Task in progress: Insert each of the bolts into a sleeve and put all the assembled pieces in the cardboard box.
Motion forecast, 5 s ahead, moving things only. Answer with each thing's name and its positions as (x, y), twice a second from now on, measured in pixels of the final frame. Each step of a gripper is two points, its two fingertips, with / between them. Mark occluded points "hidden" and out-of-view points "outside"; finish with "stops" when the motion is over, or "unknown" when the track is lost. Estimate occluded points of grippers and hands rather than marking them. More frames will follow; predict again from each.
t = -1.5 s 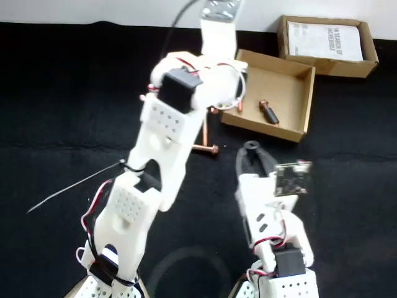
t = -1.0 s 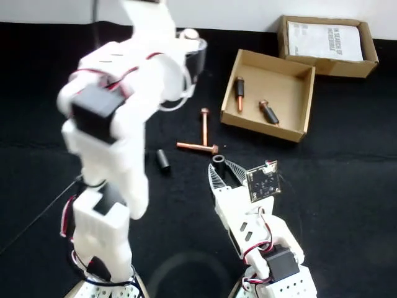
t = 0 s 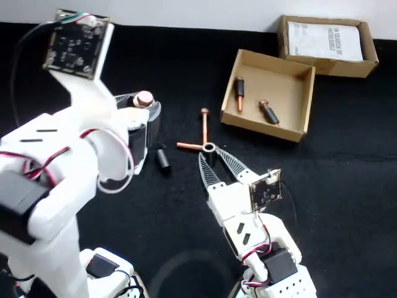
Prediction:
copper bolt: (143, 110) (169, 108) (195, 107) (201, 115) (208, 123) (211, 126) (210, 131) (208, 141) (207, 141) (214, 142) (251, 135)
black sleeve: (210, 154) (210, 151) (210, 149) (210, 148) hidden hidden hidden (210, 148) (209, 148) (216, 144) (252, 136)
left gripper: (135, 97)/(156, 107) (162, 95)/(182, 104) (189, 92)/(209, 100) (196, 100)/(215, 108) (204, 108)/(223, 117) (208, 111)/(227, 120) (206, 117)/(225, 125) (203, 129)/(221, 137) (202, 129)/(220, 135) (191, 145)/(235, 154) (162, 142)/(182, 147)
right gripper: (200, 154)/(216, 148) (201, 151)/(216, 146) (201, 149)/(216, 143) (202, 148)/(216, 142) (202, 148)/(217, 142) (202, 148)/(217, 142) (202, 148)/(217, 142) (202, 148)/(218, 142) (202, 147)/(219, 140) (208, 141)/(225, 136) (244, 131)/(262, 130)

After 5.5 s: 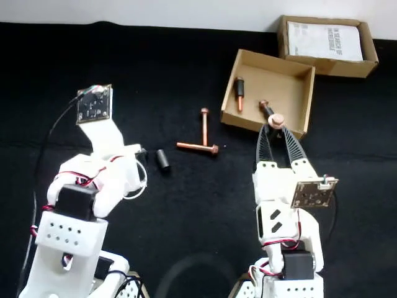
copper bolt: (273, 131) (276, 114) (291, 86) hidden hidden (279, 112) (284, 115) hidden (286, 119) stops
black sleeve: (274, 132) (276, 114) (292, 84) hidden hidden (280, 107) hidden hidden hidden (288, 117) (288, 117)
left gripper: (133, 153)/(145, 155) (123, 160)/(134, 162) (123, 161)/(133, 163) (124, 160)/(132, 162) (124, 160)/(132, 162) (124, 160)/(132, 162) (124, 160)/(132, 162) (122, 160)/(130, 162) (107, 160)/(116, 162) (89, 163)/(99, 165) (89, 165)/(99, 166)
right gripper: (265, 126)/(283, 127) (267, 108)/(286, 109) (282, 79)/(302, 79) (284, 83)/(301, 85) (284, 88)/(298, 92) (276, 102)/(289, 106) (275, 103)/(299, 107) (266, 101)/(291, 104) (225, 108)/(250, 105) (172, 141)/(193, 131) (160, 158)/(179, 148)

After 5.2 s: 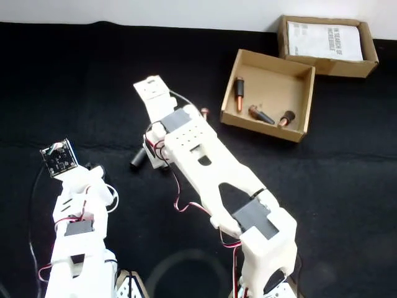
black sleeve: (163, 160) hidden hidden hidden hidden (281, 66) hidden hidden hidden hidden hidden
left gripper: (89, 165)/(99, 166) (89, 165)/(99, 166) (89, 165)/(99, 166) (89, 165)/(99, 166) (89, 165)/(99, 166) (89, 165)/(99, 166) (104, 163)/(114, 165) (122, 162)/(133, 164) (150, 177)/(155, 187) (170, 156)/(173, 170) (189, 131)/(190, 150)
right gripper: (158, 165)/(177, 155) (157, 168)/(174, 157) (156, 165)/(171, 158) (185, 139)/(202, 132) (223, 107)/(243, 101) (260, 76)/(283, 69) (309, 130)/(329, 130) (361, 206)/(378, 213) outside outside outside

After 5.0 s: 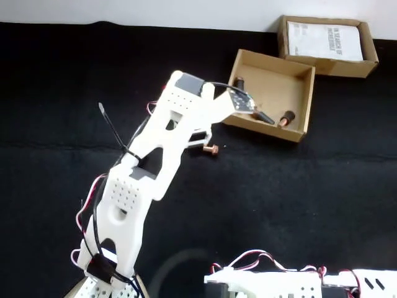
black sleeve: hidden hidden hidden hidden (389, 191) (305, 154) (267, 147) (230, 141) (230, 142) (228, 144) (227, 145)
copper bolt: (198, 148) (198, 148) hidden hidden hidden hidden hidden (162, 98) (175, 130) (197, 111) (212, 100)
left gripper: (189, 131)/(190, 150) (195, 136)/(195, 152) (202, 142)/(201, 154) (205, 144)/(204, 153) (228, 128)/(233, 136) (214, 84)/(225, 90) (179, 82)/(194, 87) (144, 79)/(163, 84) (165, 114)/(181, 118) (186, 97)/(202, 100) (200, 87)/(215, 91)
right gripper: outside outside outside outside (381, 184)/(396, 194) (295, 149)/(313, 152) (258, 144)/(276, 143) (220, 139)/(238, 135) (220, 139)/(238, 135) (218, 142)/(236, 138) (217, 144)/(235, 139)

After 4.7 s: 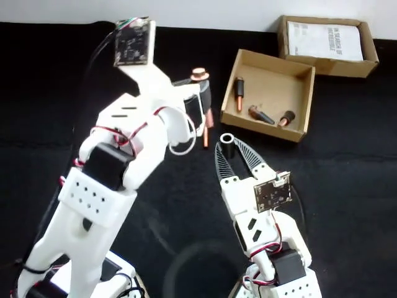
black sleeve: (228, 145) (227, 145) (227, 145) (227, 145) (227, 145) (250, 138) (278, 129) (286, 94) (282, 67) hidden hidden
copper bolt: (204, 97) (217, 103) (222, 110) (226, 121) (228, 144) (250, 141) (278, 131) (285, 97) (281, 71) (275, 71) (263, 96)
left gripper: (192, 83)/(207, 86) (205, 89)/(220, 94) (211, 96)/(226, 102) (213, 108)/(230, 114) (210, 134)/(233, 140) (189, 132)/(219, 138) (164, 123)/(201, 129) (146, 154)/(182, 157) (132, 168)/(162, 165) (124, 170)/(153, 165) (123, 172)/(152, 167)
right gripper: (218, 144)/(235, 139) (217, 144)/(235, 139) (217, 143)/(234, 138) (217, 144)/(235, 139) (218, 144)/(235, 140) (240, 135)/(258, 133) (269, 123)/(288, 124) (276, 90)/(295, 91) (274, 65)/(292, 68) (269, 63)/(285, 67) (259, 88)/(274, 92)

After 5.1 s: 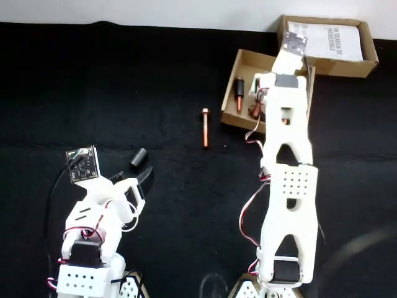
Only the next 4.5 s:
left gripper: (123, 173)/(152, 167) (123, 173)/(152, 167) (103, 181)/(126, 175) (84, 190)/(100, 184) (64, 199)/(74, 192) stops
right gripper: (256, 94)/(271, 99) (251, 88)/(272, 93) (209, 110)/(231, 114) (168, 131)/(190, 135) (127, 153)/(149, 155) (125, 158)/(147, 160) (129, 157)/(148, 161) (140, 146)/(155, 150) (181, 94)/(198, 95) (221, 42)/(242, 40)

